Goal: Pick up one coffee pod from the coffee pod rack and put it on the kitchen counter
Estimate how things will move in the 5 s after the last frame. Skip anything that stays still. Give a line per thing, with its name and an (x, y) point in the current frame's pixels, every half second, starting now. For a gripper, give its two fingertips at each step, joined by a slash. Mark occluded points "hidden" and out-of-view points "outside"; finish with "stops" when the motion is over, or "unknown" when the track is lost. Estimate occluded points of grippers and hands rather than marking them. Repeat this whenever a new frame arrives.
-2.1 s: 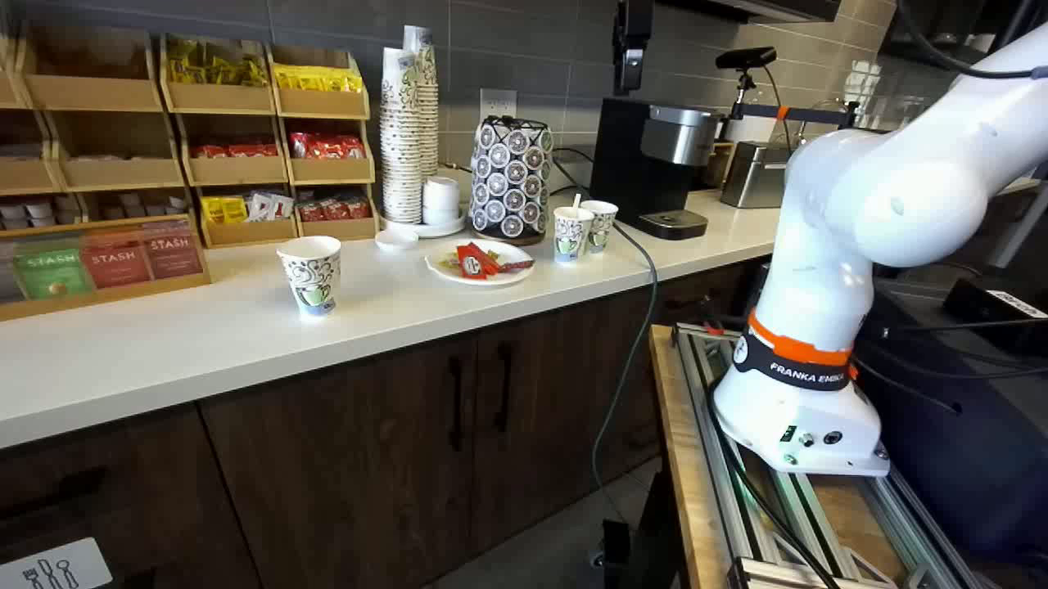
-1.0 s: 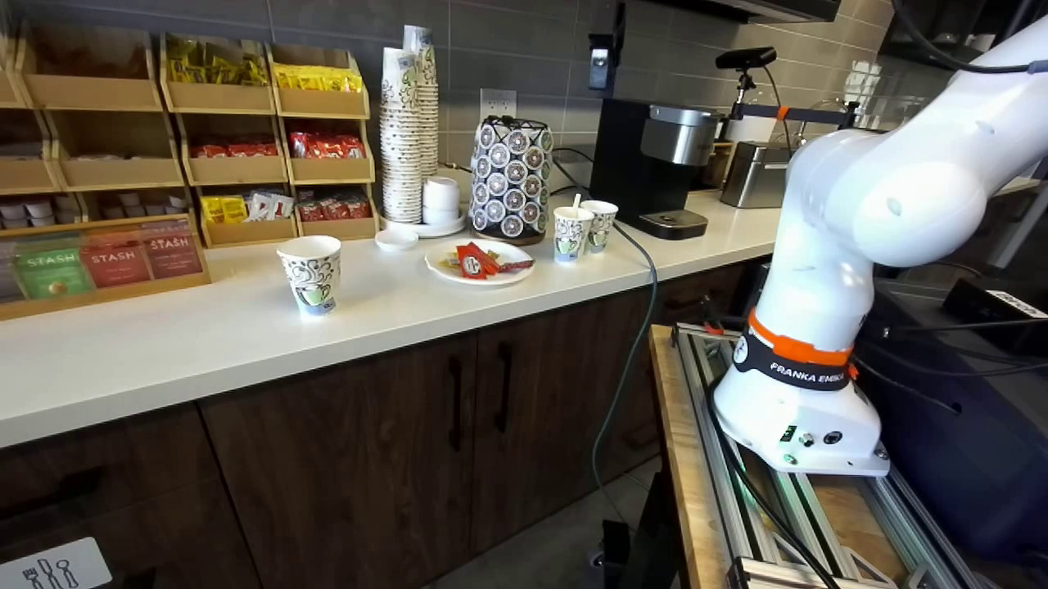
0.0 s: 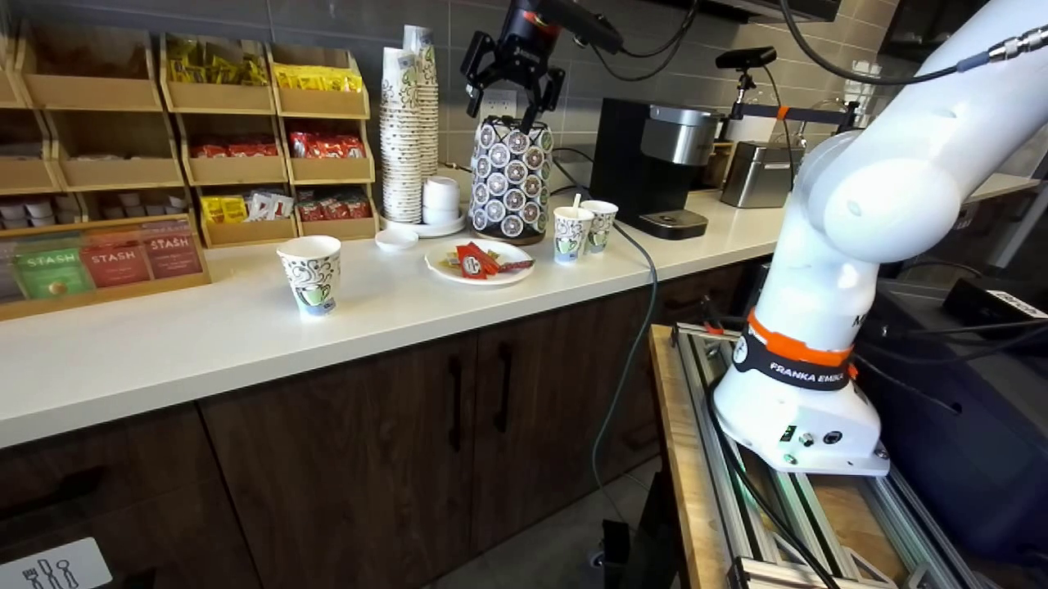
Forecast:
gripper: (522, 133)/(474, 118) (514, 124)/(466, 105) (515, 122)/(468, 104) (541, 125)/(494, 121) (535, 127)/(489, 127) (531, 137)/(488, 137) (533, 141)/(492, 141) (535, 142)/(495, 142) (533, 143)/(499, 144) stops

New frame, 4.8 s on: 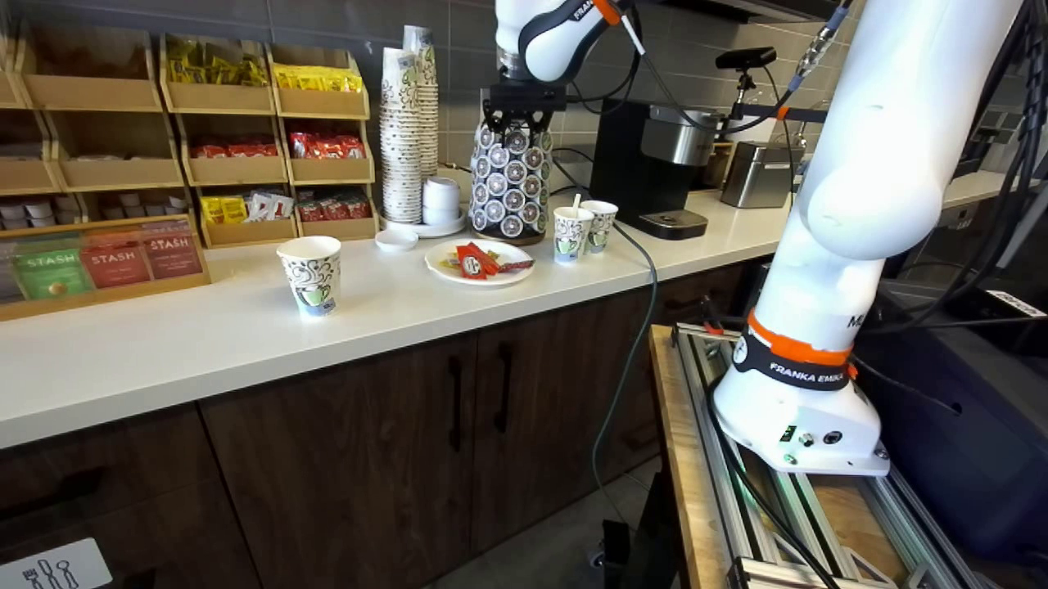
coffee pod: (516, 144) (516, 142) (514, 141) (520, 139) (526, 143) (511, 160) (461, 190) (411, 225) (394, 258) (401, 274) (404, 278)
gripper: (530, 144)/(504, 144) (528, 144)/(505, 145) (528, 144)/(505, 145) (532, 143)/(509, 144) (540, 147)/(515, 148) (530, 164)/(503, 164) (481, 191)/(450, 184) (424, 223)/(395, 212) (406, 259)/(381, 248) (412, 271)/(384, 260) (437, 248)/(390, 236)

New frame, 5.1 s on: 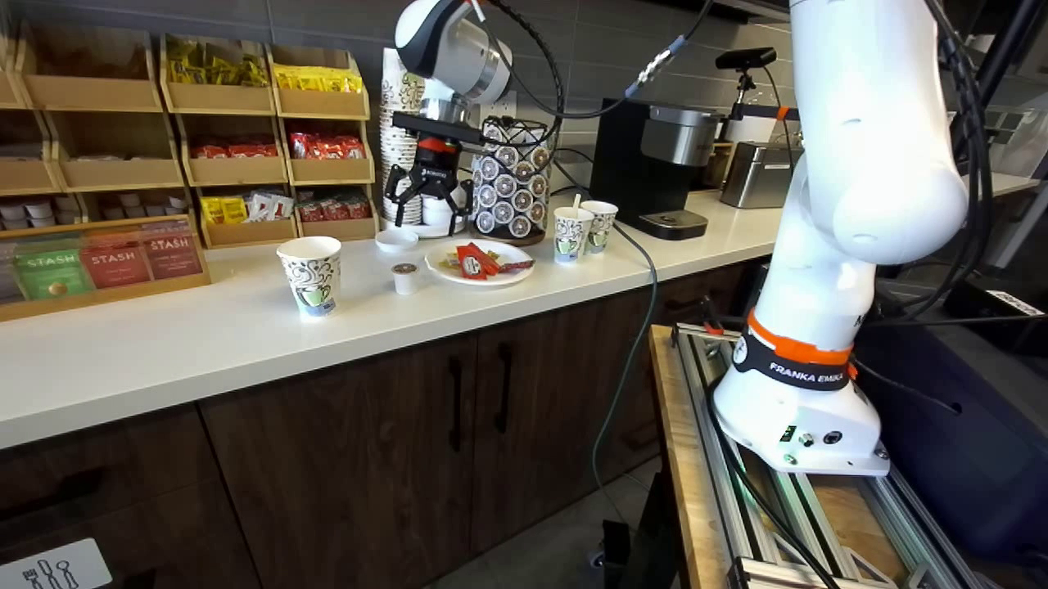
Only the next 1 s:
gripper: (450, 237)/(402, 228) (498, 194)/(448, 192) (537, 128)/(492, 121)

